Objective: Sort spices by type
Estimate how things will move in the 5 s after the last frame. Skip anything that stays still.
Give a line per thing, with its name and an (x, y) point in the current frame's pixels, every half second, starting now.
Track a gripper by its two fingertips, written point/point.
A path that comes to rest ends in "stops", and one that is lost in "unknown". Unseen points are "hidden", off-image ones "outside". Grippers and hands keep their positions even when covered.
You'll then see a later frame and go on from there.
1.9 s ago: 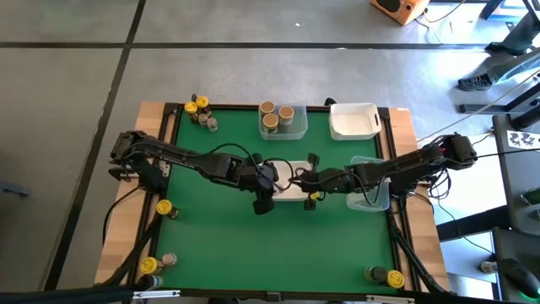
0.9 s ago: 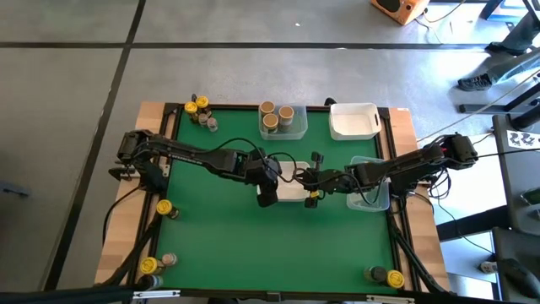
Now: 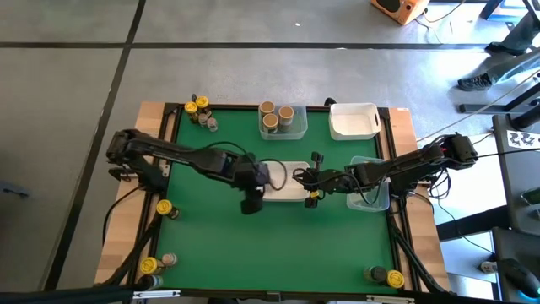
robot's left gripper: (261, 183)/(263, 194) (232, 184)/(234, 194) (235, 188)/(235, 188) (252, 185)/(252, 187) (260, 168)/(262, 176) (237, 119)/(247, 131) (219, 112)/(232, 122) (212, 117)/(225, 125) (208, 117)/(221, 125) (210, 121)/(221, 130) (214, 130)/(225, 140)

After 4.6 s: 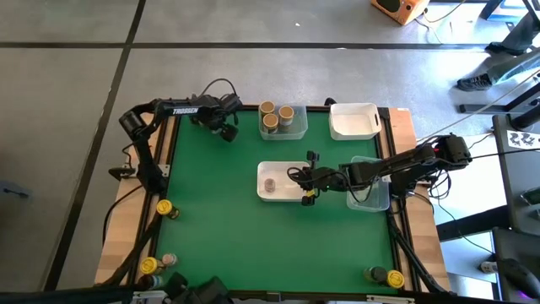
small clear spice shaker: (212, 124) hidden hidden hidden hidden (273, 171) (283, 175) hidden hidden hidden hidden
robot's left gripper: (211, 123)/(222, 132) (216, 130)/(227, 139) (219, 131)/(226, 137) (226, 132)/(232, 138) (254, 150)/(258, 159) (273, 166)/(276, 176) (284, 170)/(287, 179) (293, 169)/(297, 179) stops
robot's right gripper: (290, 175)/(290, 175) (290, 175)/(290, 175) (290, 175)/(290, 175) (290, 175)/(290, 175) (290, 175)/(290, 175) (293, 174)/(293, 173) (310, 166)/(310, 165) stops

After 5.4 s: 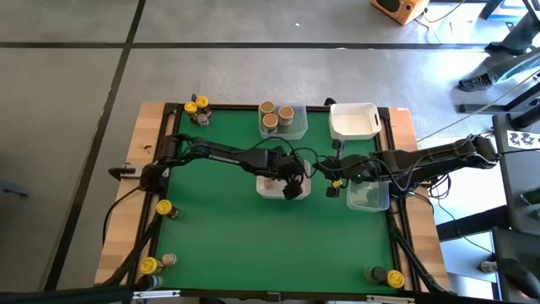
robot's left gripper: (291, 166)/(298, 182) (267, 158)/(274, 176) (221, 146)/(231, 162) (200, 132)/(213, 144) (207, 117)/(221, 128) (202, 110)/(215, 121) (203, 113)/(216, 124) (198, 115)/(211, 126) (201, 113)/(214, 123) (204, 120)/(217, 131) (214, 134)/(226, 146)

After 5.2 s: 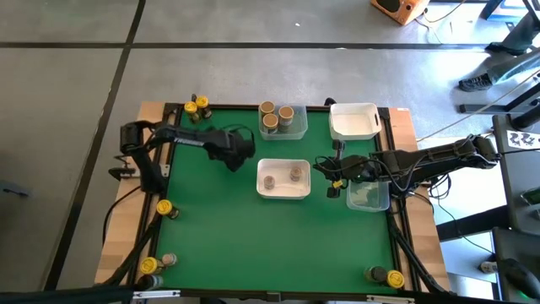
small clear spice shaker: hidden hidden hidden hidden hidden hidden (264, 177) (276, 176) (291, 173) hidden hidden
robot's left gripper: (217, 142)/(228, 155) (230, 166)/(240, 180) (239, 181)/(248, 198) (232, 177)/(241, 193) (234, 181)/(243, 196) (236, 185)/(241, 194) (247, 176)/(252, 186) (278, 167)/(282, 177) (289, 167)/(292, 178) stops

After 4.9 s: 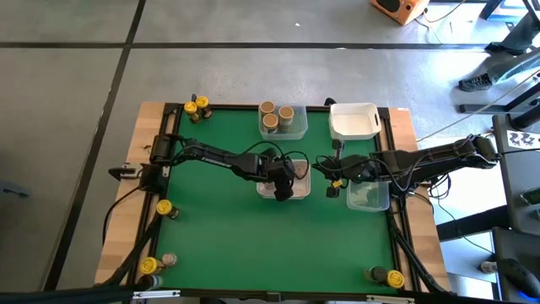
yellow-lidded spice jar: (168, 209) (168, 209) (168, 209) (168, 209) hidden hidden hidden hidden hidden hidden (215, 214)
robot's left gripper: (285, 169)/(289, 179) (284, 168)/(290, 180) (276, 165)/(282, 180) (234, 167)/(241, 182) (200, 177)/(208, 192) (181, 193)/(189, 208) (157, 199)/(168, 210) (156, 200)/(167, 211) (161, 203)/(171, 214) (170, 210)/(177, 219) (209, 208)/(214, 217)

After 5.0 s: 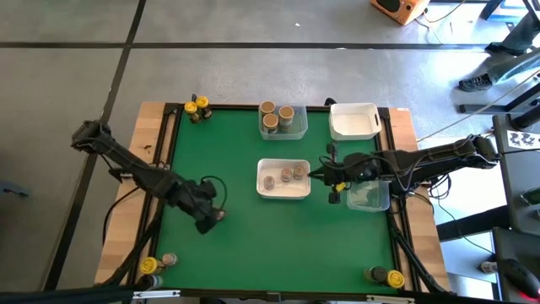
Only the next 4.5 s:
yellow-lidded spice jar: (215, 214) (242, 216) hidden hidden hidden hidden (255, 219) (255, 219) (255, 218) (257, 214)
robot's left gripper: (209, 208)/(214, 217) (237, 208)/(240, 220) (247, 214)/(250, 226) (255, 213)/(259, 227) (259, 208)/(261, 224) (243, 203)/(244, 221) (235, 205)/(236, 222) (235, 203)/(236, 220) stops
robot's right gripper: (308, 176)/(308, 175) (306, 200)/(306, 199) (295, 220)/(295, 220) (289, 224)/(289, 223) (286, 221)/(285, 221) (276, 215)/(275, 212) (251, 223)/(251, 204) (249, 226)/(250, 208) (250, 227)/(251, 212) (251, 222)/(252, 209)

